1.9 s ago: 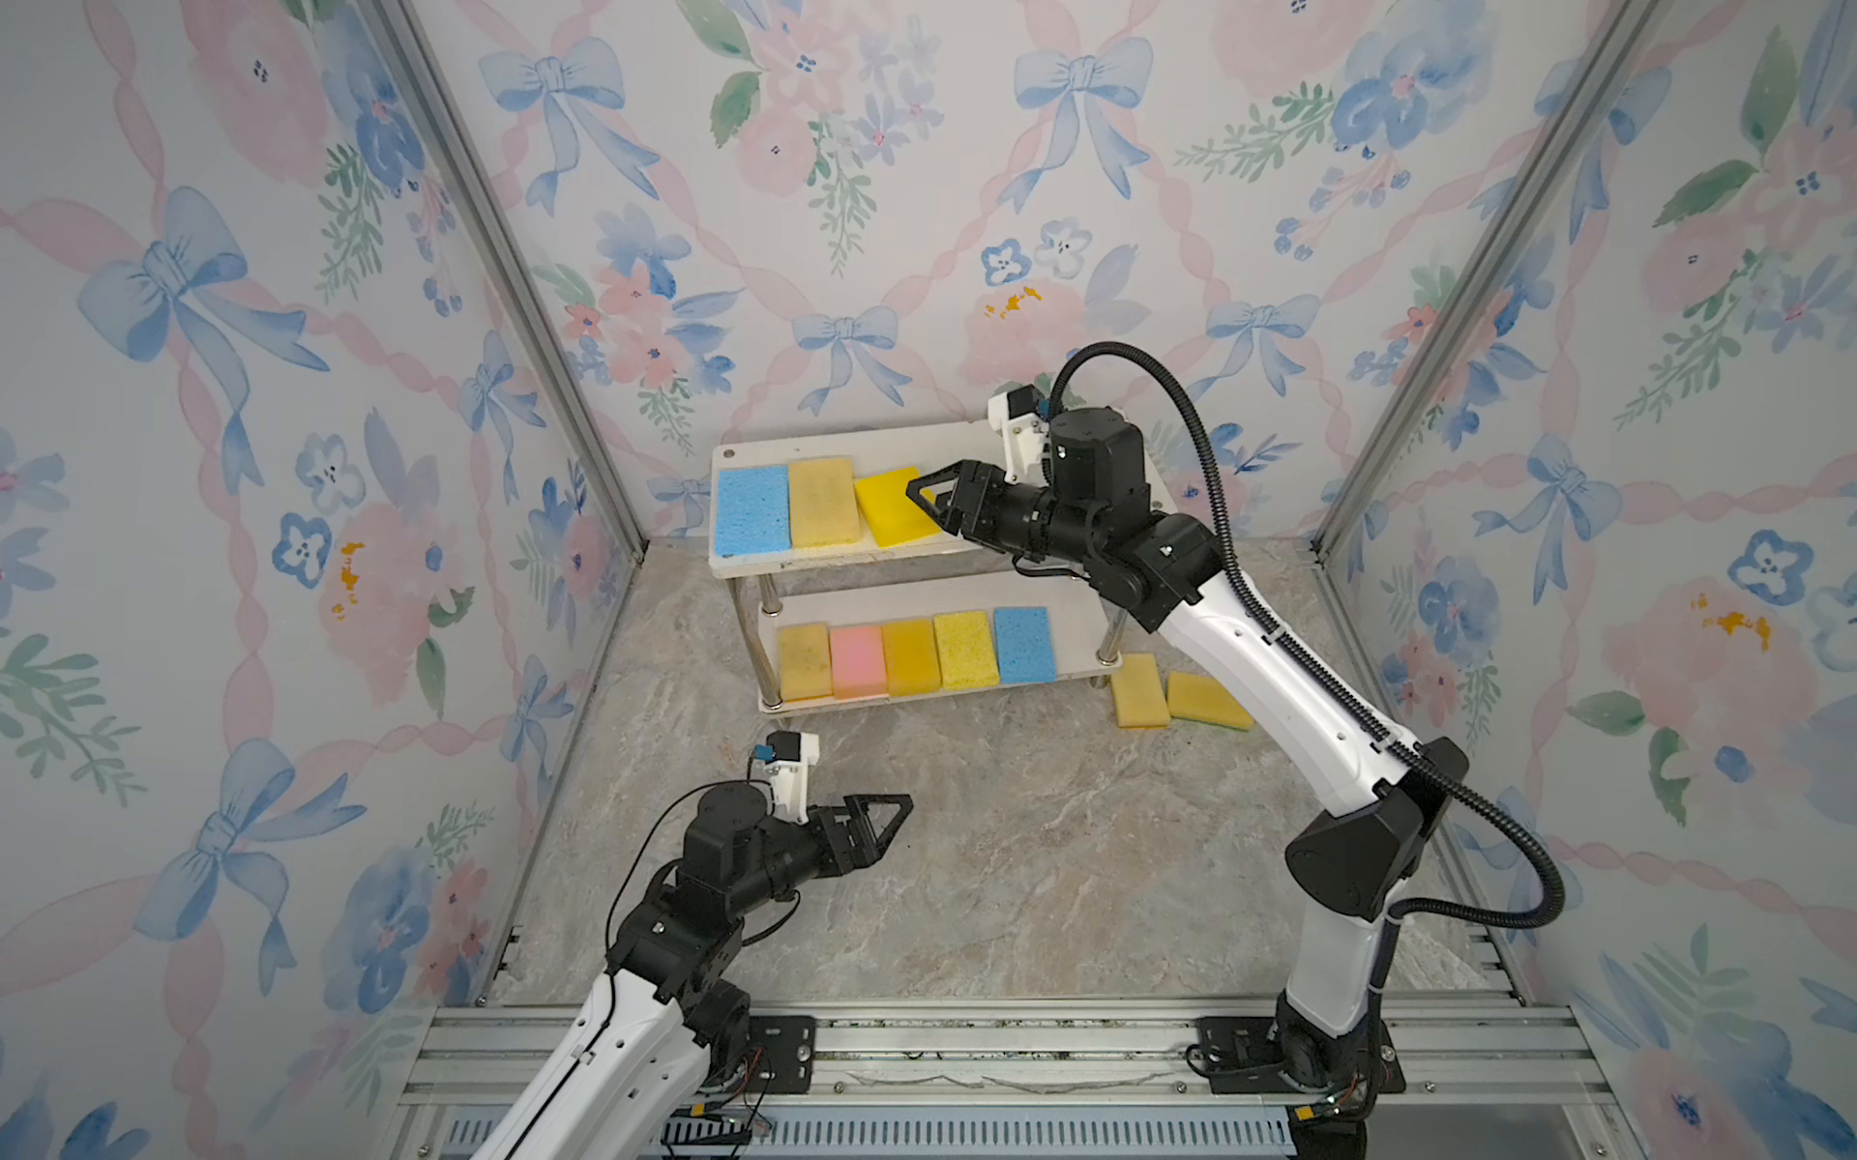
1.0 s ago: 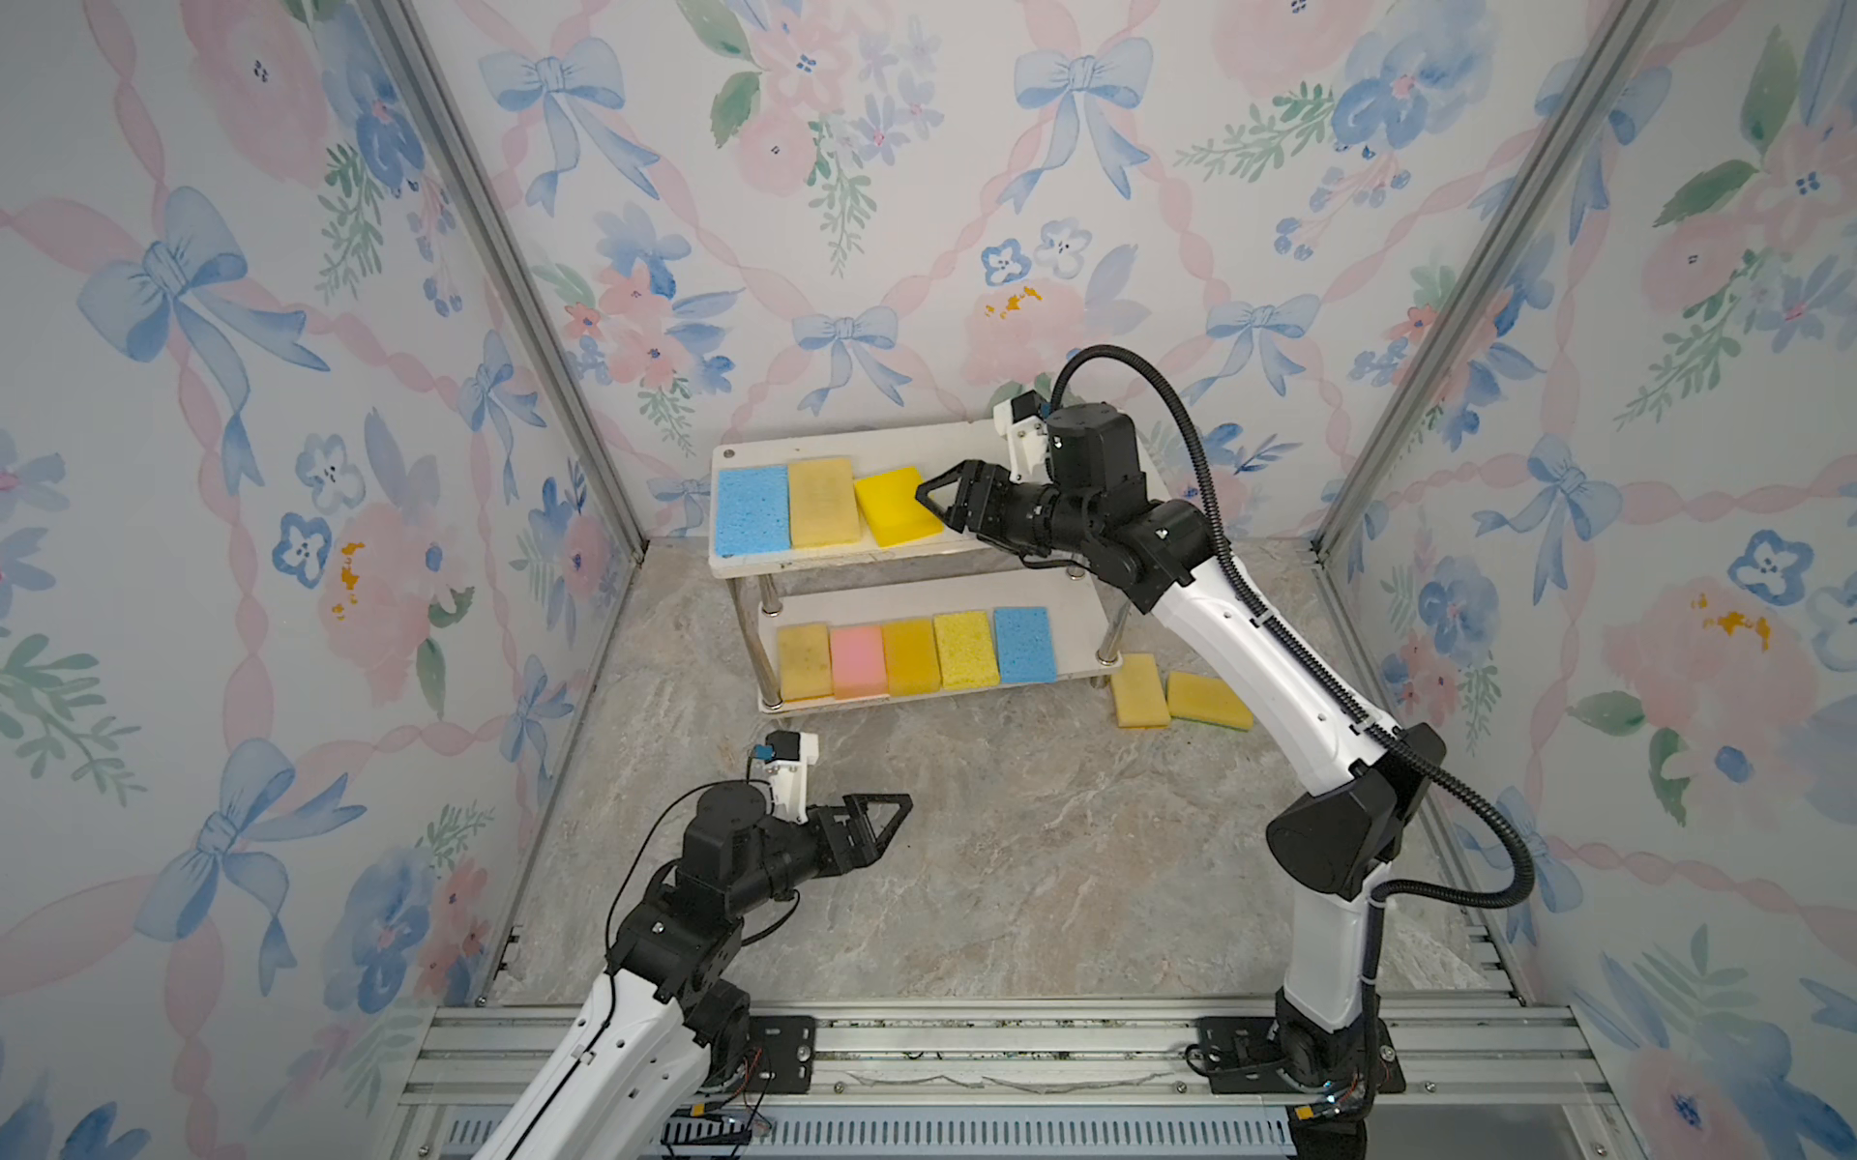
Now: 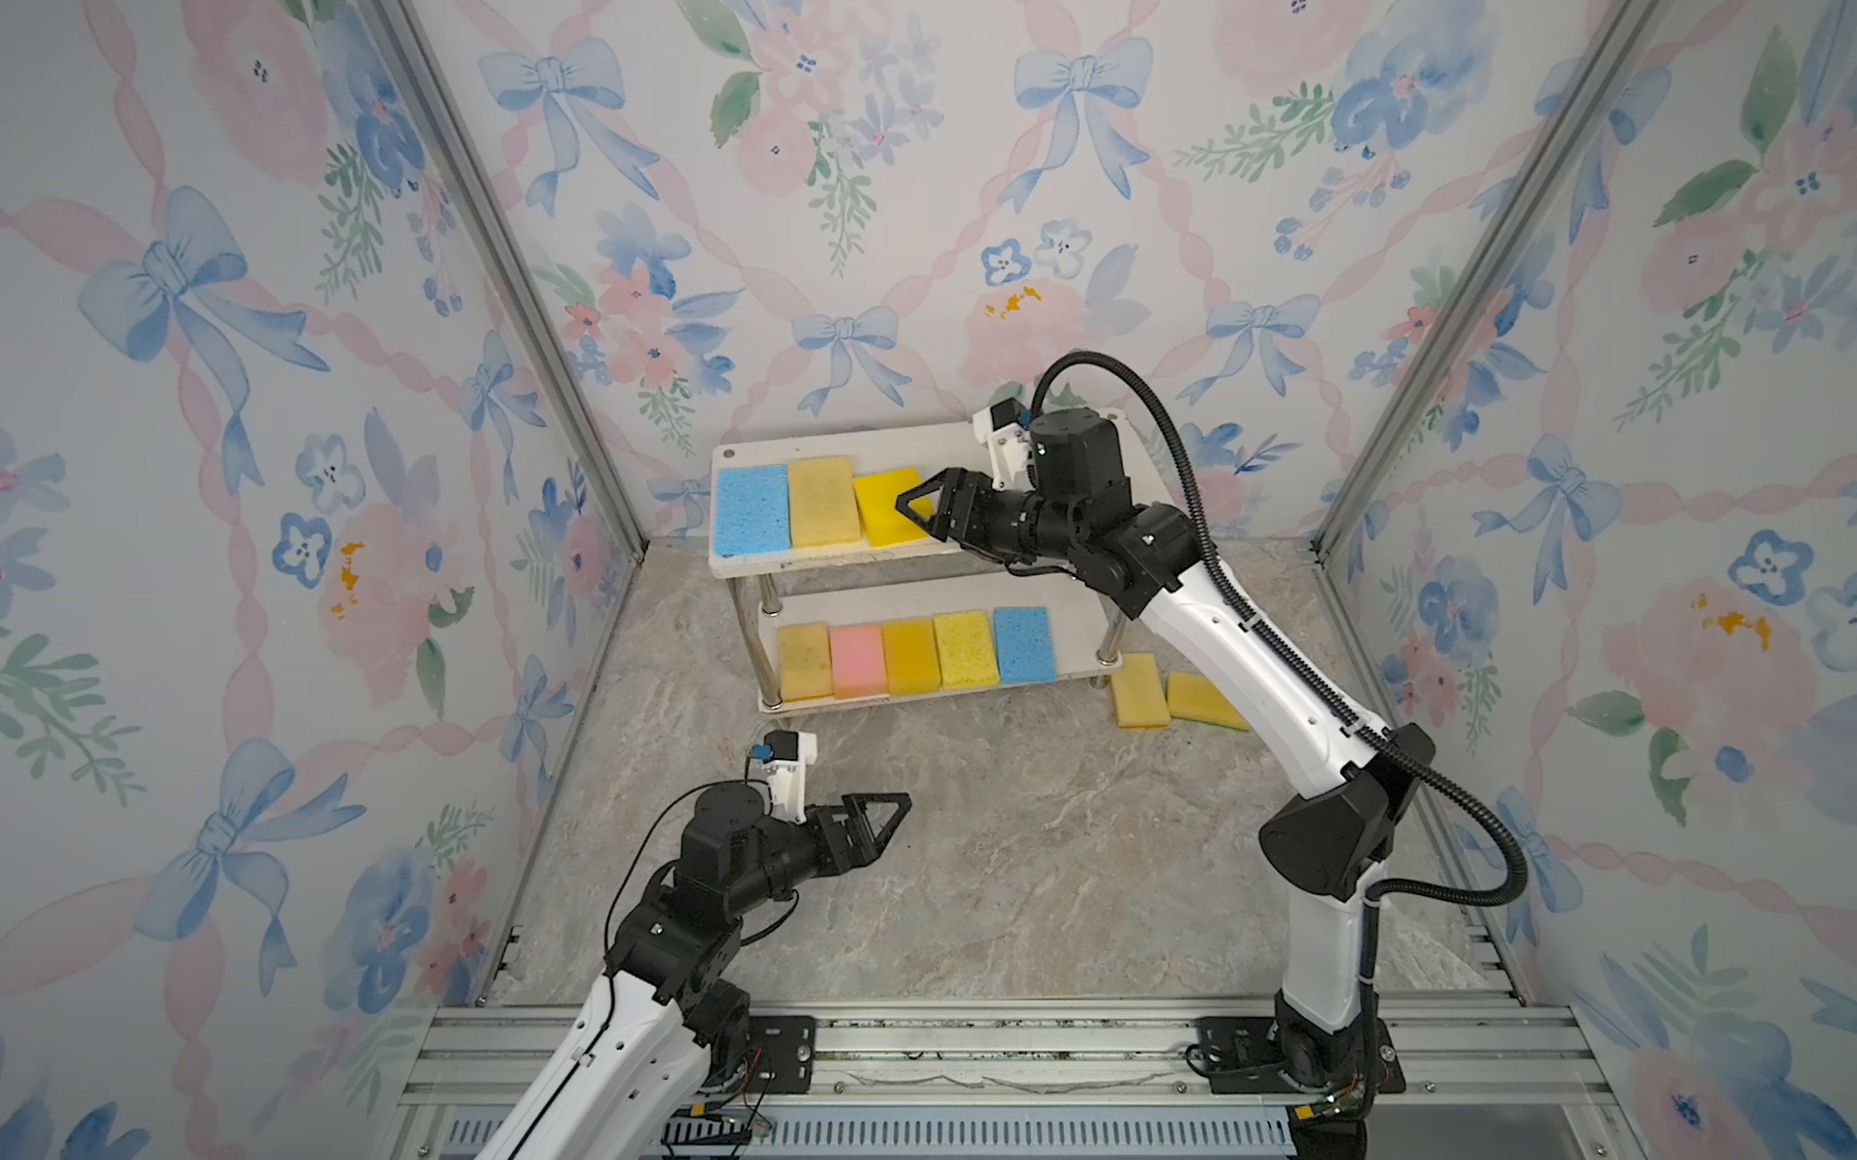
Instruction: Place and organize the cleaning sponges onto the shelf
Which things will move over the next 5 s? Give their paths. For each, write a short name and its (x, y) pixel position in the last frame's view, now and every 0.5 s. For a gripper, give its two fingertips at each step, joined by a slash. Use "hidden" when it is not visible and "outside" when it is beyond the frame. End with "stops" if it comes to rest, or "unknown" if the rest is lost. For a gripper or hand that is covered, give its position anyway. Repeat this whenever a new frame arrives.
pale yellow sponge: (1140, 690) (1140, 690) (1140, 690) (1140, 690) (1140, 690) (1140, 690) (1152, 702) (1125, 724) (1027, 750) (962, 769) (952, 775)
robot's left gripper: (862, 811)/(907, 800) (862, 810)/(907, 800) (861, 810)/(906, 800) (885, 814)/(929, 801) (896, 811)/(941, 799) (890, 812)/(934, 799) (885, 810)/(928, 797) (921, 828)/(962, 817) (951, 791)/(988, 788) (961, 758)/(973, 757) (945, 739)/(947, 739)
robot's right gripper: (896, 503)/(932, 519) (889, 507)/(926, 523) (1045, 497)/(1085, 515) (1224, 670)/(1257, 718) (1167, 701)/(1191, 737) (1153, 710)/(1169, 734) (1163, 722)/(1164, 723) (1165, 782)/(1166, 783) (1057, 798)/(1058, 799) (1010, 801)/(1014, 802) (1005, 789)/(1052, 769)

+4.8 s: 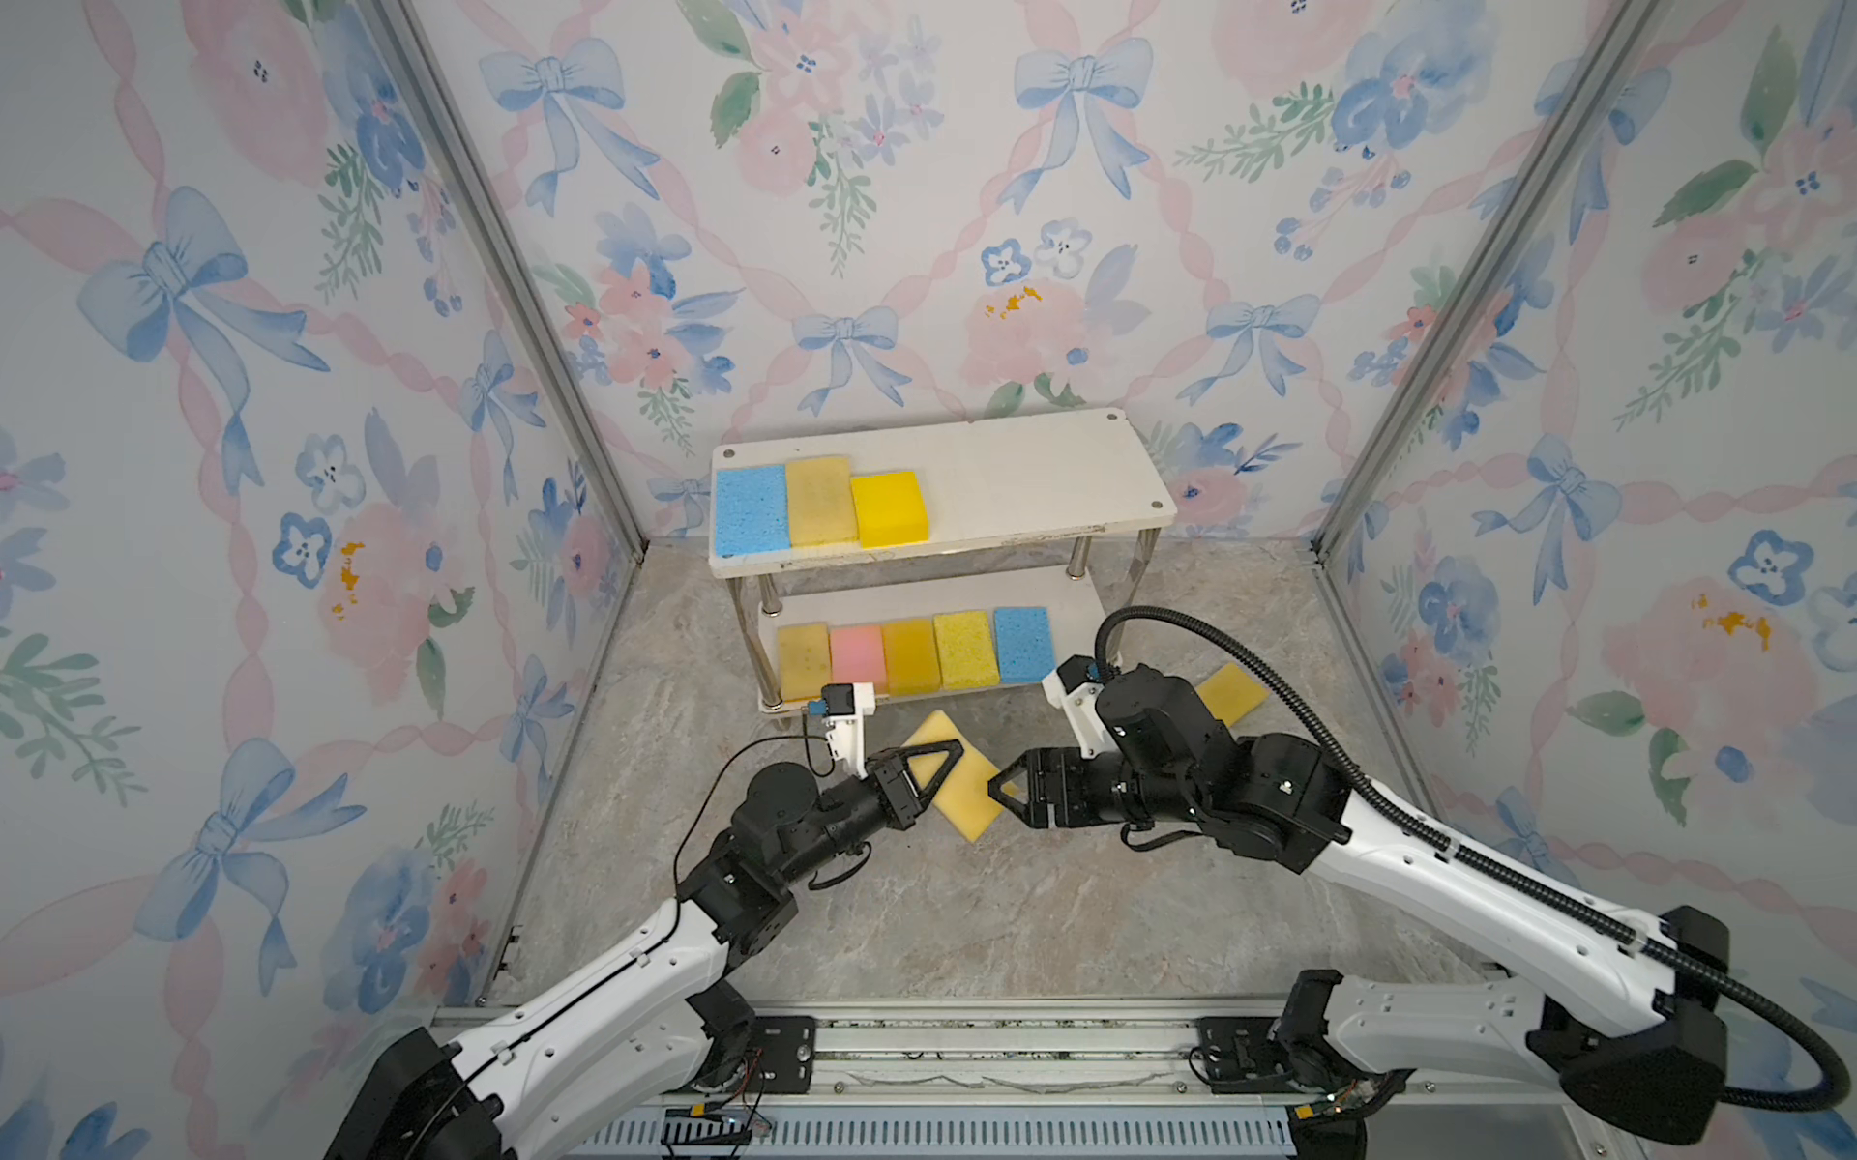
pale yellow sponge: (952, 774) (952, 776) (971, 755) (1018, 700) (1066, 645) (1054, 585) (1001, 521) (966, 491) stops
robot's left gripper: (955, 746)/(958, 746) (958, 747)/(959, 747) (959, 750)/(960, 750) (958, 750)/(960, 749) (925, 735)/(943, 740) (884, 771)/(918, 769) (872, 785)/(914, 783) stops
robot's right gripper: (991, 788)/(1040, 787) (999, 809)/(1027, 787) (985, 807)/(1005, 792) (990, 804)/(994, 801) (1071, 738)/(1072, 738) (1086, 565)/(1087, 565) (1006, 525)/(1007, 525) (981, 510)/(1002, 517) (980, 494)/(1007, 504) (963, 479)/(991, 491) (962, 475)/(990, 488)

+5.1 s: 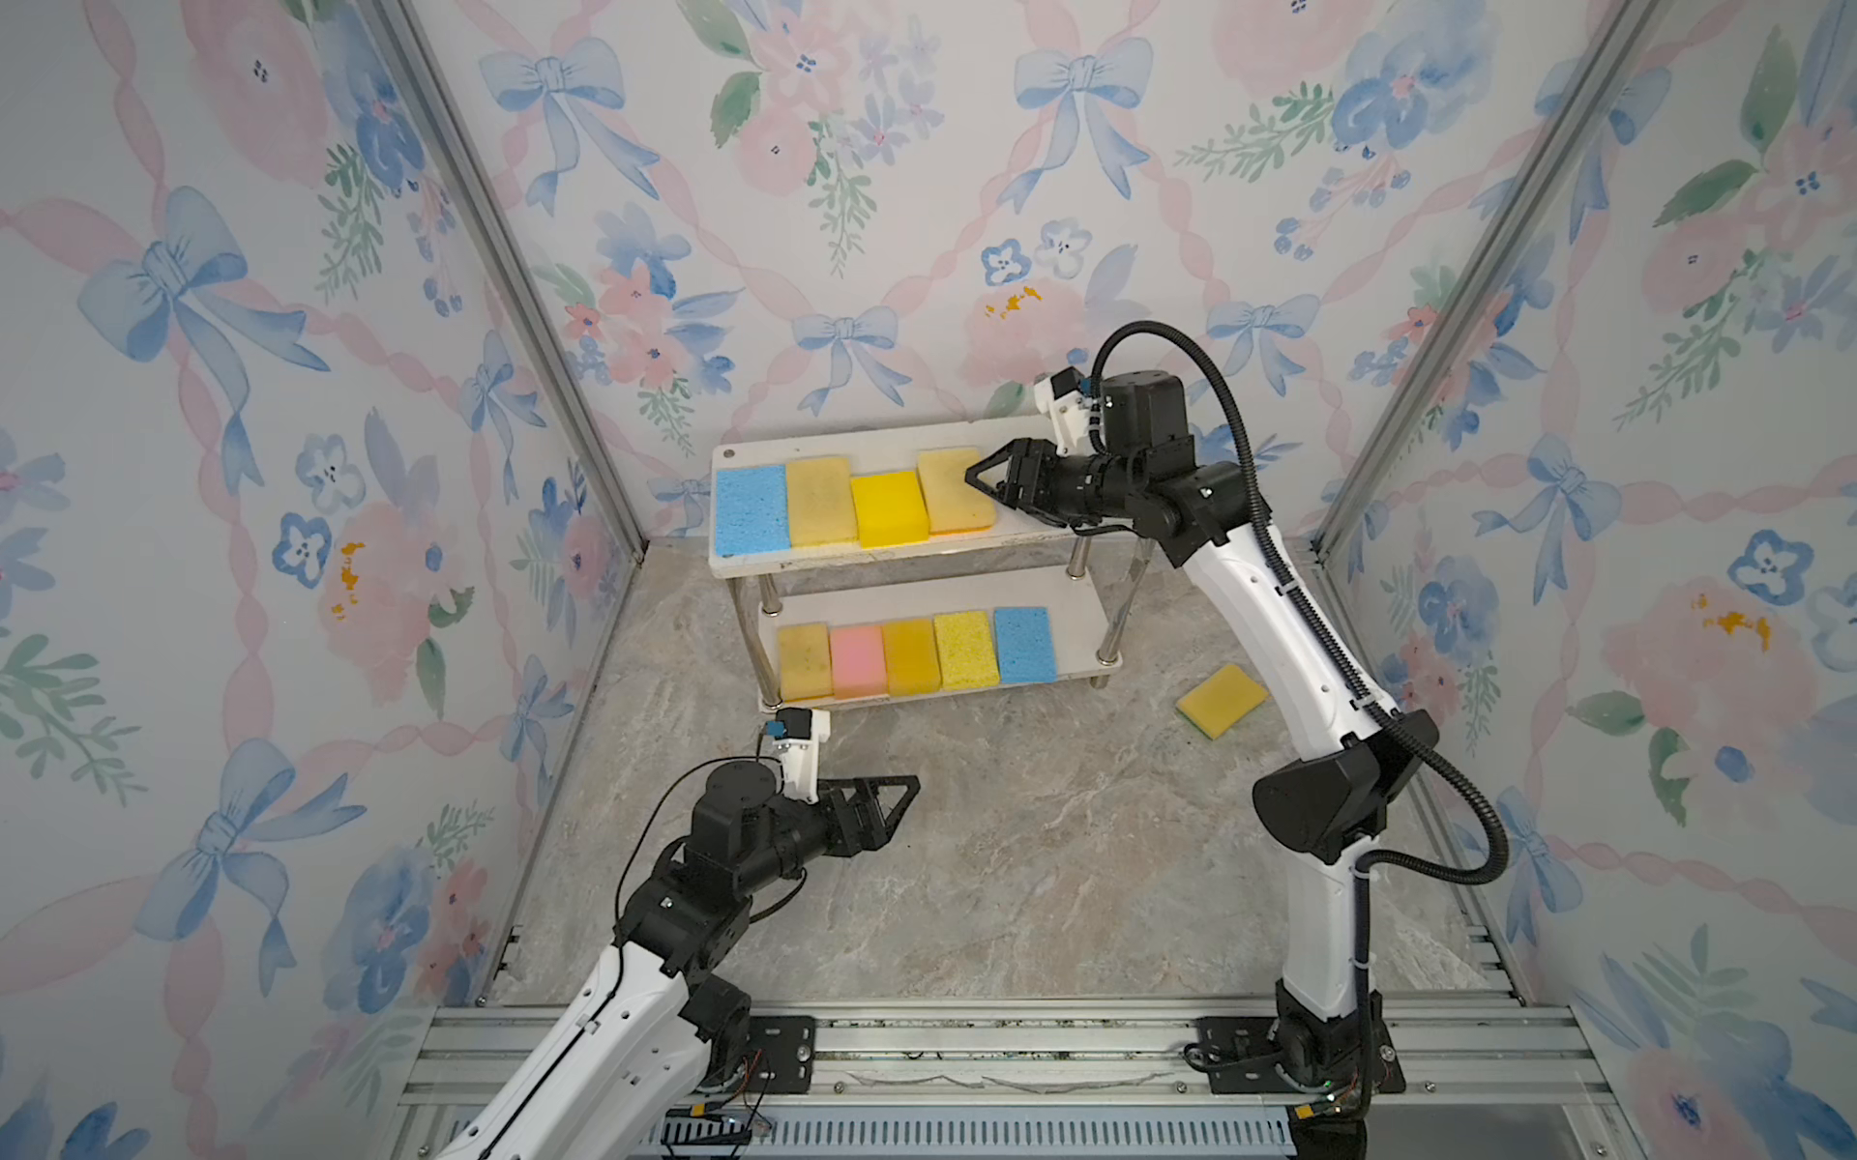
robot's left gripper: (868, 784)/(916, 782) (865, 784)/(916, 782) (855, 753)/(907, 752) (853, 669)/(913, 677) (861, 656)/(929, 680) (859, 696)/(925, 725) (855, 727)/(920, 754) stops
robot's right gripper: (970, 473)/(998, 486) (1112, 431)/(1139, 454) (1238, 506)/(1271, 545) (1243, 574)/(1286, 612) (1237, 605)/(1282, 643) (1234, 626)/(1285, 664) (1250, 668)/(1306, 712) (1243, 683)/(1297, 731) (1235, 689)/(1282, 734) (1226, 715)/(1265, 754) (1221, 720)/(1254, 753)

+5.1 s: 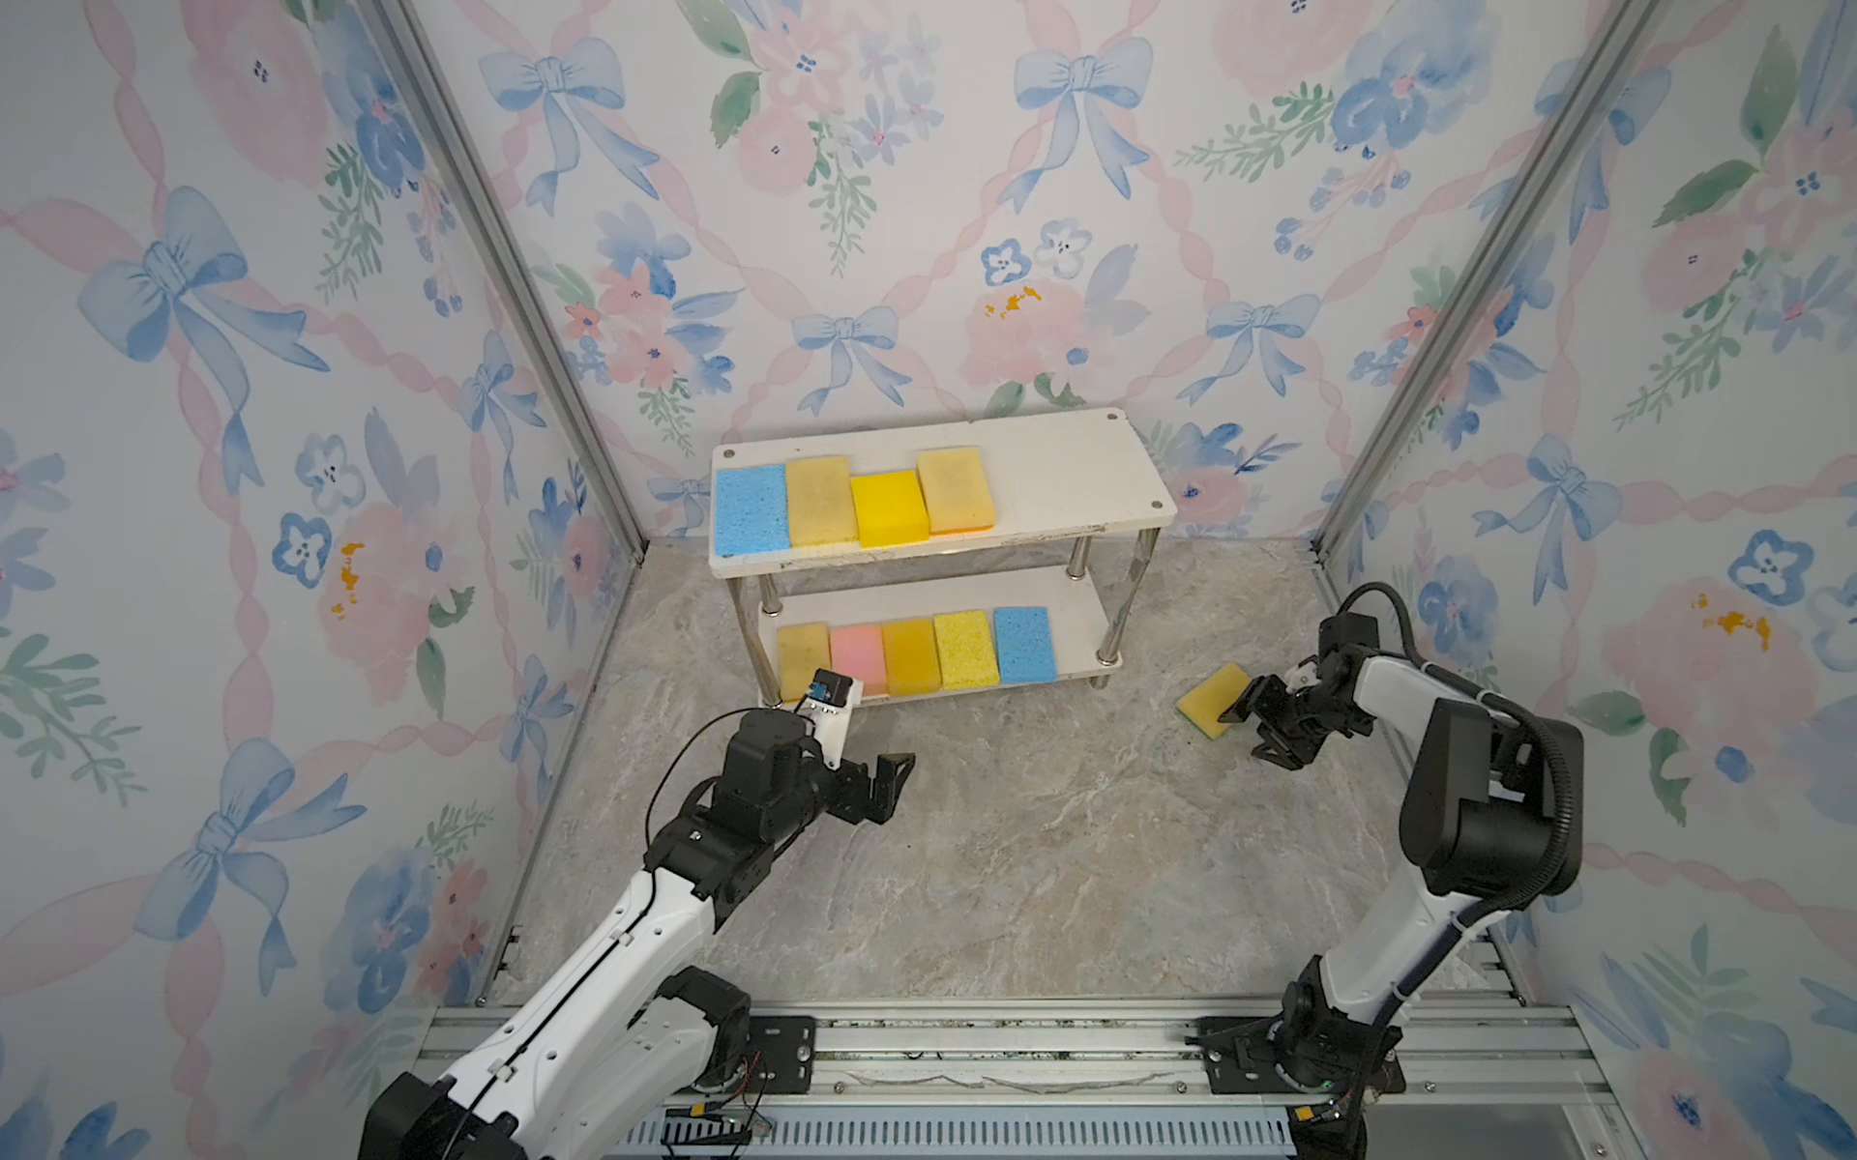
yellow sponge with green backing: (1219, 699) (1219, 699) (1220, 699) (1220, 708) (1179, 743) (1089, 778) (1011, 788) (988, 790) (973, 792) (962, 791) (950, 777)
robot's left gripper: (844, 733)/(911, 759) (844, 733)/(911, 758) (844, 733)/(911, 758) (843, 733)/(910, 758) (844, 735)/(911, 760) (872, 756)/(933, 770) (906, 747)/(948, 747) (937, 765)/(960, 766) (954, 769)/(956, 769) (941, 770)/(943, 770) (931, 759)/(931, 758)
robot's right gripper: (1221, 719)/(1253, 752) (1217, 715)/(1243, 743) (1217, 719)/(1226, 729) (1220, 731)/(1221, 732) (1189, 766)/(1190, 767) (1090, 817)/(1091, 817) (1028, 804)/(1030, 802) (1002, 815)/(1003, 814) (997, 819)/(1005, 810) (982, 819)/(1039, 774) (1032, 771)/(1077, 772)

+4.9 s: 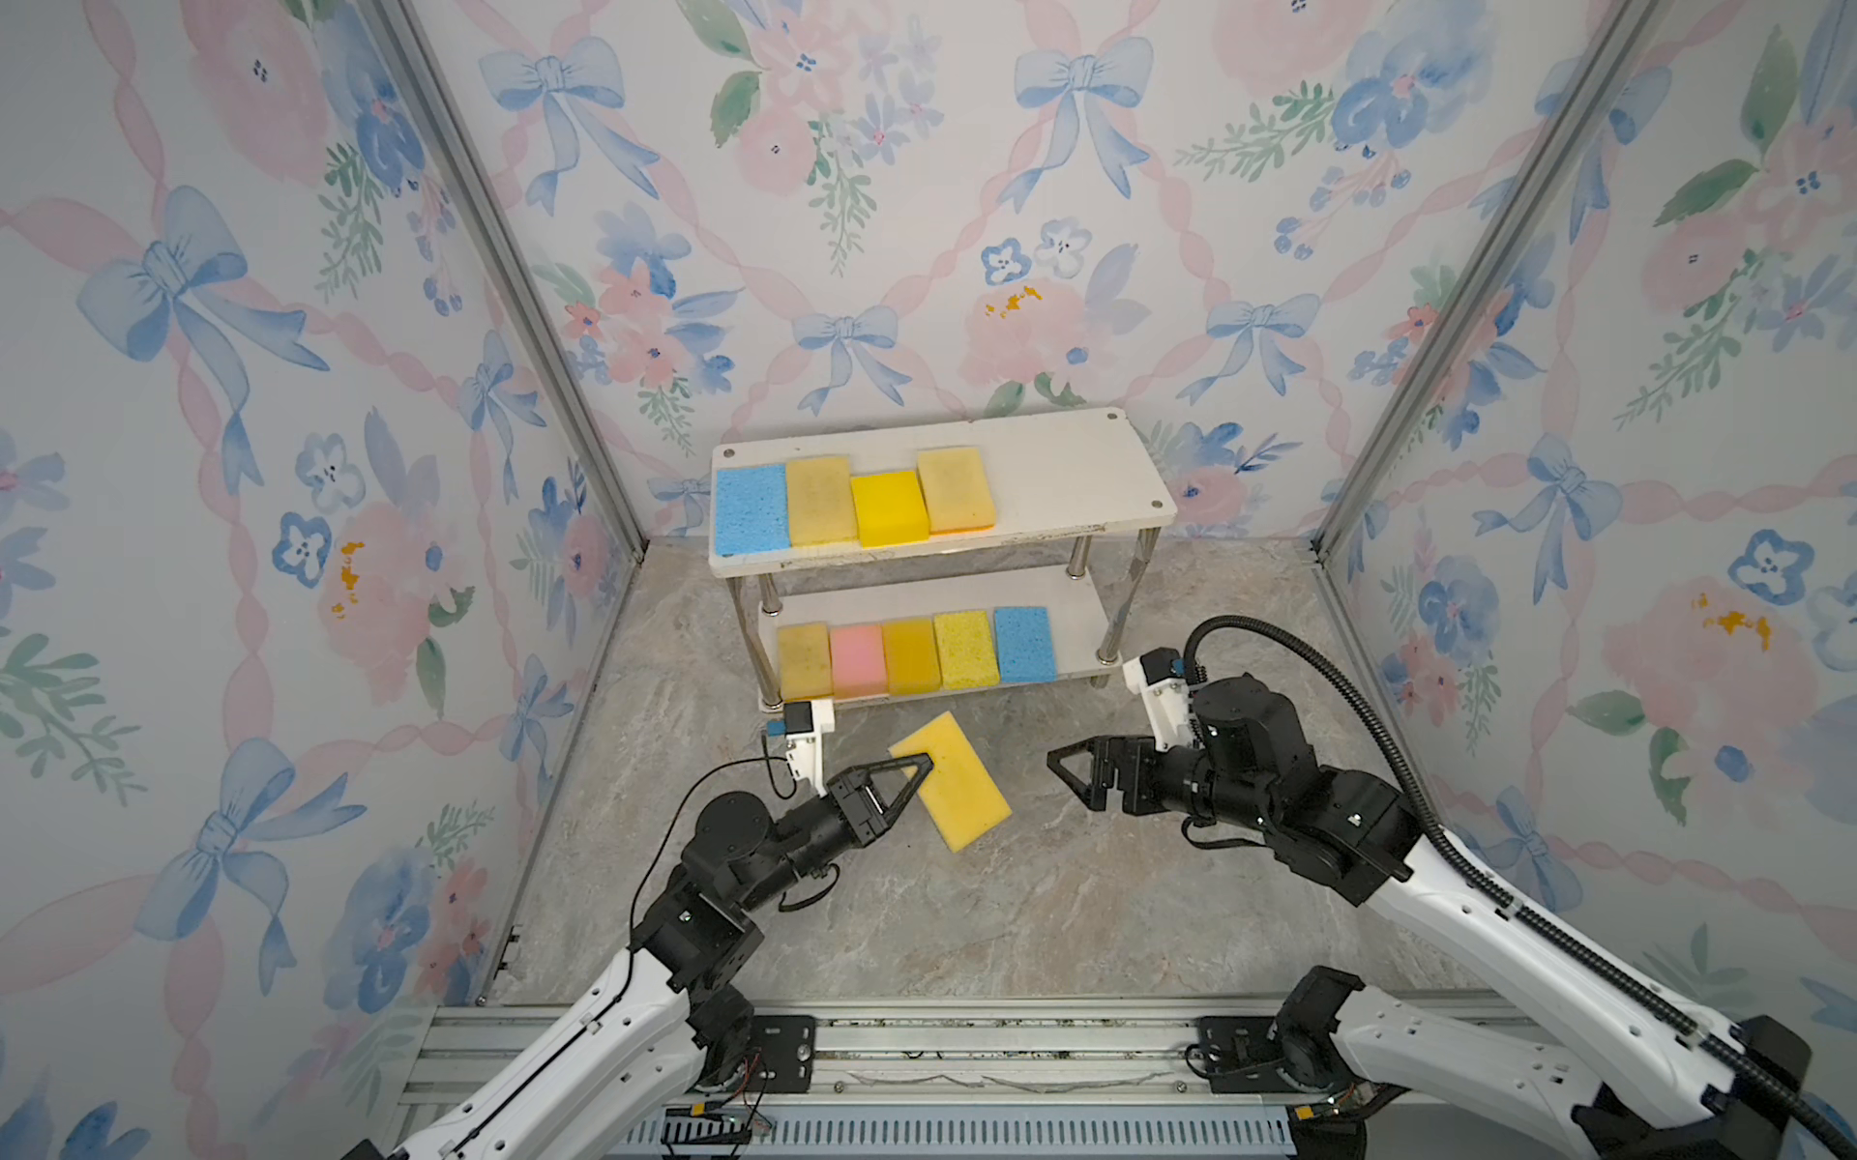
yellow sponge with green backing: (949, 780) (955, 768) (948, 763) (946, 763) (946, 762) (948, 758) (991, 738) (1093, 647) (1125, 527) (1067, 456) (1032, 450)
robot's left gripper: (927, 762)/(928, 762) (935, 752)/(935, 750) (928, 747)/(929, 746) (927, 746)/(927, 745) (927, 746)/(927, 745) (925, 754)/(927, 738) (918, 756)/(919, 732) (908, 761)/(909, 738) (900, 763)/(900, 742) (894, 773)/(893, 752) (890, 779)/(889, 757)
robot's right gripper: (1048, 761)/(1104, 757) (1004, 795)/(1030, 792) (996, 795)/(1013, 791) (996, 797)/(1004, 795) (998, 796)/(1000, 796) (999, 794)/(1000, 794) (1011, 786)/(1012, 786) (1163, 693)/(1164, 693) (1178, 564)/(1179, 564) (1102, 488)/(1103, 488) (1063, 482)/(1064, 483)

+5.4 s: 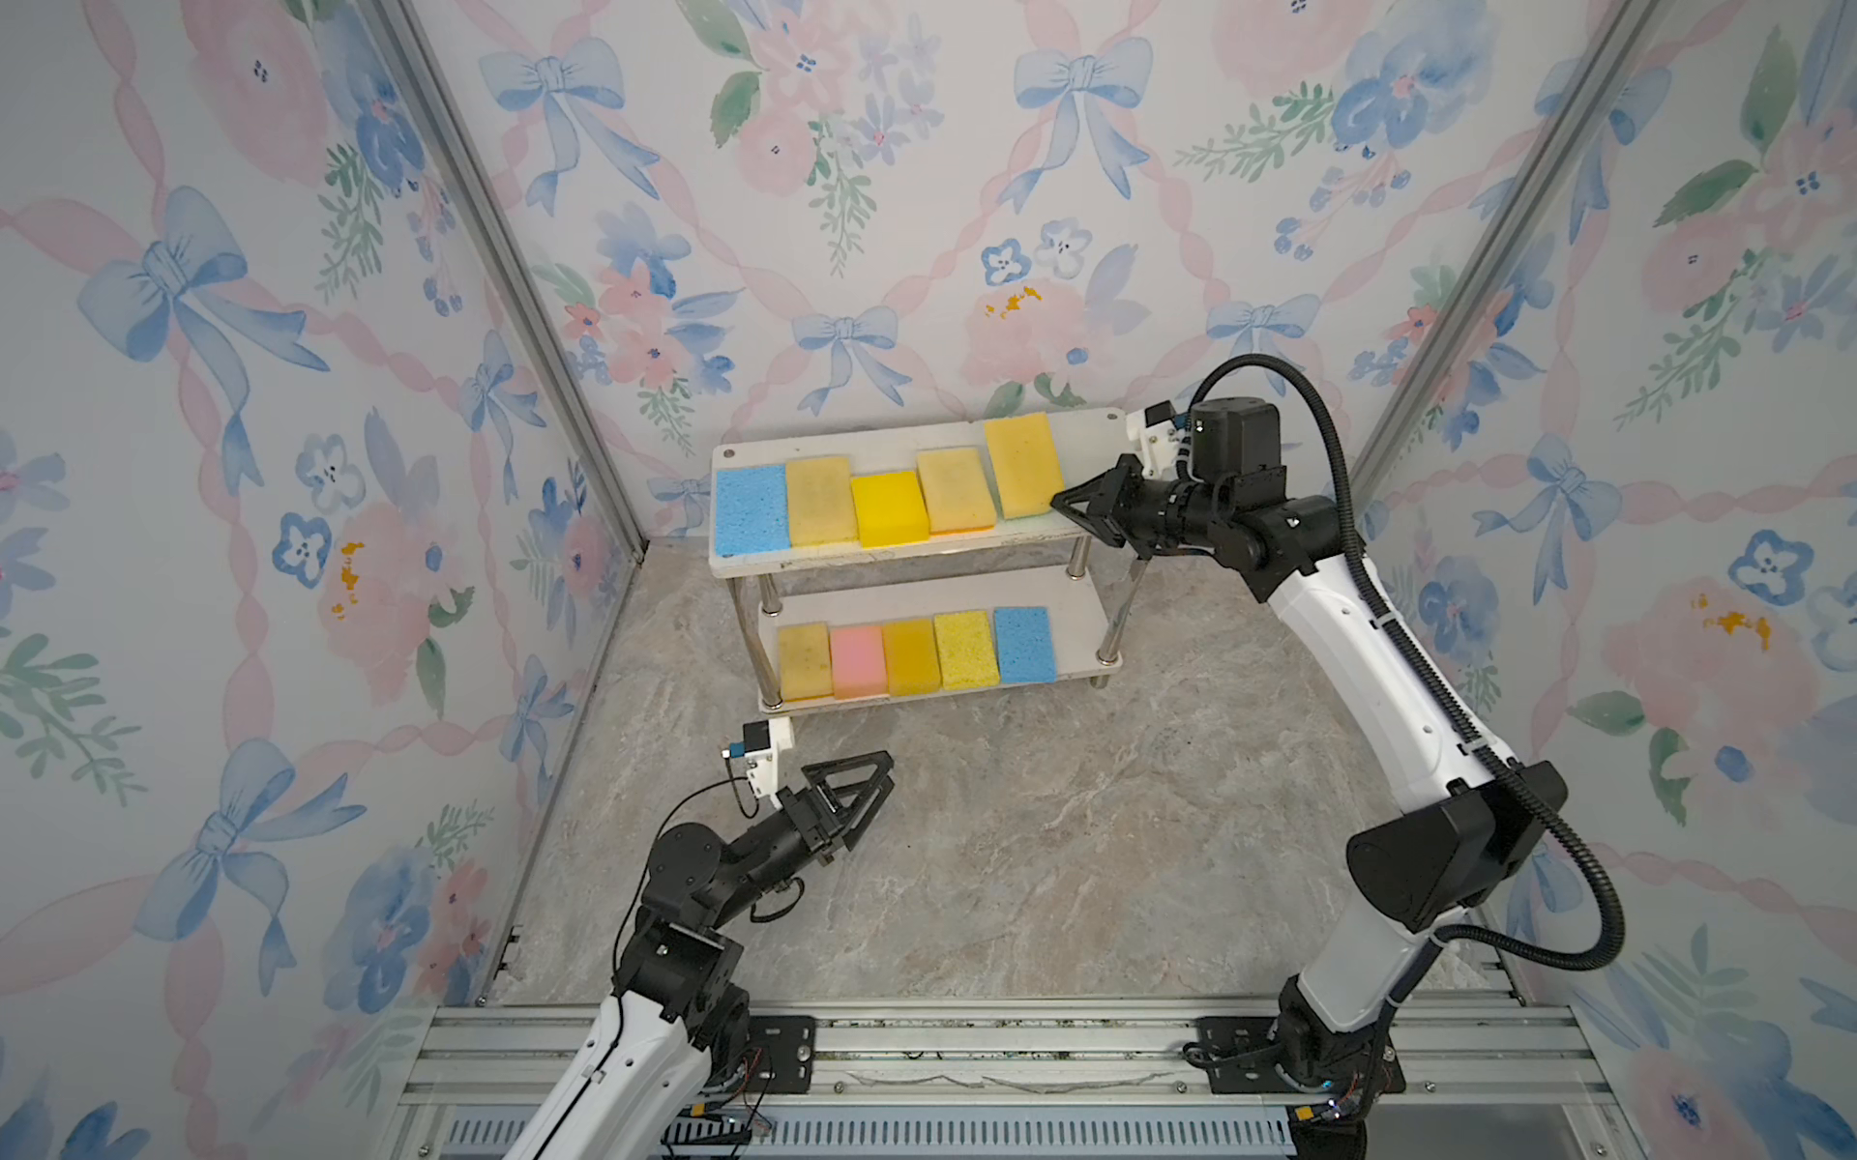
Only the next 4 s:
robot's right gripper: (1057, 500)/(1058, 500) (1054, 502)/(1055, 504) (1050, 497)/(1059, 508) (1053, 494)/(1065, 508) (1049, 492)/(1064, 511) (1039, 500)/(1065, 519) (1040, 551)/(1083, 557) (1084, 477)/(1123, 494) (1046, 454)/(1080, 476)

